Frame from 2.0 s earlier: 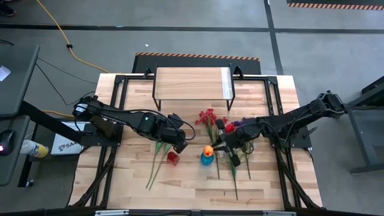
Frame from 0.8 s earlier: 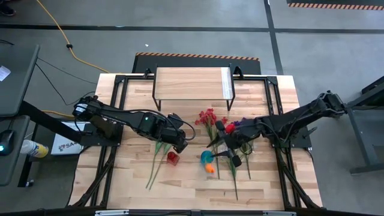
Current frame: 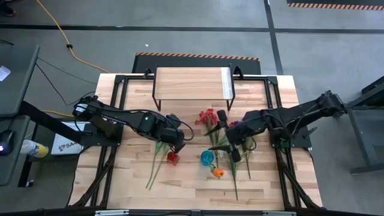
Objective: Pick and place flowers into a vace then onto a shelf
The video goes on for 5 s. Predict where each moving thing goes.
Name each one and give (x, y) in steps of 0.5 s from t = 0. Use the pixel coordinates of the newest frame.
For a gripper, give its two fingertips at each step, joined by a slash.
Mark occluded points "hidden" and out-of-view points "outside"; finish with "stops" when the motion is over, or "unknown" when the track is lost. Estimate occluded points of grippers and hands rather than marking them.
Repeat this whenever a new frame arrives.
yellow tulip: (157, 152) (157, 152) (157, 152) (157, 152) (157, 152) (157, 152) (157, 152) (152, 148) (147, 144) (153, 130) (165, 121)
robot's left gripper: (171, 132)/(176, 137) (154, 149)/(160, 152) (150, 154)/(156, 155) (152, 155)/(158, 156) (151, 154)/(157, 155) (152, 154)/(157, 156) (153, 156)/(158, 158) (151, 156)/(152, 157) (145, 150)/(145, 150) (155, 136)/(155, 136) (168, 121)/(168, 121)
robot's right gripper: (208, 148)/(204, 136) (219, 137)/(216, 123) (224, 135)/(221, 120) (224, 136)/(221, 122) (224, 136)/(221, 122) (224, 136)/(221, 122) (224, 136)/(221, 123) (224, 137)/(221, 123) (224, 137)/(221, 123) (225, 135)/(222, 120) (236, 129)/(233, 114)

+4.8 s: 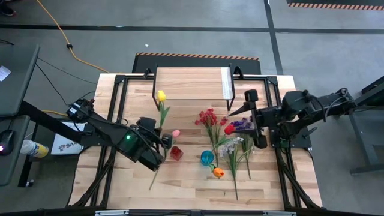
yellow tulip: (161, 121) (172, 121) (179, 123) (181, 125) (180, 126) (180, 127) (183, 135) (186, 140) (188, 144) stops
robot's left gripper: (161, 129)/(162, 129) (175, 121)/(175, 121) (181, 129)/(181, 129) (181, 130)/(181, 131) (180, 131)/(180, 131) (179, 134)/(180, 134) (175, 138)/(181, 141) (171, 142)/(179, 147) (156, 155)/(162, 159) (152, 163)/(158, 165) (153, 168)/(159, 171)

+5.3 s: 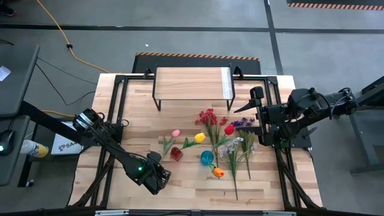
pink tulip: (164, 154) (164, 154) (163, 153) (160, 152) (153, 151) (152, 148) (155, 144) (163, 136) (164, 134) (168, 128) (170, 125)
robot's left gripper: (156, 168)/(162, 171) (158, 158)/(164, 160) (157, 159)/(162, 161) (157, 160)/(158, 160) (151, 161)/(151, 161) (145, 160)/(145, 160) (152, 156)/(152, 157) (163, 149)/(163, 150) (164, 143)/(165, 143) (168, 137)/(169, 137) (171, 133)/(172, 133)

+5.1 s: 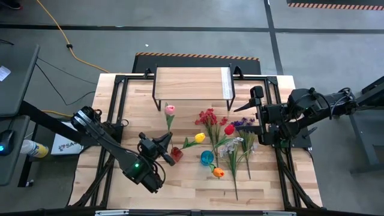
pink tulip: (170, 125) (172, 126) (175, 128) (179, 131) (185, 133) (195, 135) stops
robot's left gripper: (171, 133)/(172, 133) (174, 131)/(174, 132) (176, 134)/(176, 134) (177, 137)/(178, 138) (177, 139)/(179, 140) (177, 141)/(179, 142) (175, 143)/(177, 145) (168, 132)/(170, 133) (166, 121)/(168, 122) (183, 119)/(184, 121) (194, 119)/(195, 121)
robot's right gripper: (236, 127)/(233, 112) (236, 126)/(233, 111) (236, 126)/(233, 111) (236, 127)/(233, 112) (236, 128)/(233, 113) (236, 128)/(233, 113) (235, 126)/(233, 111) (235, 125)/(233, 110) (233, 118)/(233, 103) (228, 120)/(227, 105) (228, 120)/(227, 106)

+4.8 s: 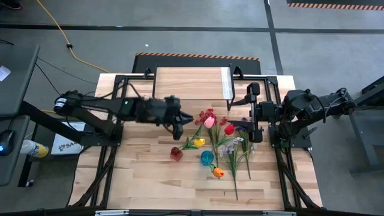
robot's left gripper: (193, 117)/(194, 119) (198, 125)/(198, 127) (200, 128)/(200, 130) (199, 129)/(199, 131) (202, 132)/(203, 134) (203, 133)/(203, 135) (203, 136)/(203, 137) (203, 136)/(203, 137) (203, 136)/(203, 137) (200, 135)/(200, 136) (194, 136)/(194, 137)

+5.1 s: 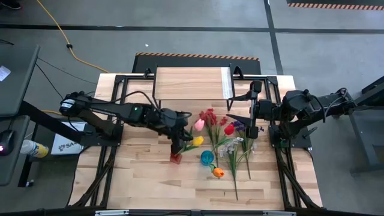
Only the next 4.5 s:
robot's left gripper: (193, 138)/(193, 139) (187, 139)/(188, 142) (185, 139)/(185, 141) (184, 137)/(184, 139) (181, 139)/(182, 141) (180, 140)/(180, 142) (180, 139)/(181, 141) (178, 144)/(179, 146) (175, 144)/(177, 146) (171, 149)/(173, 151)

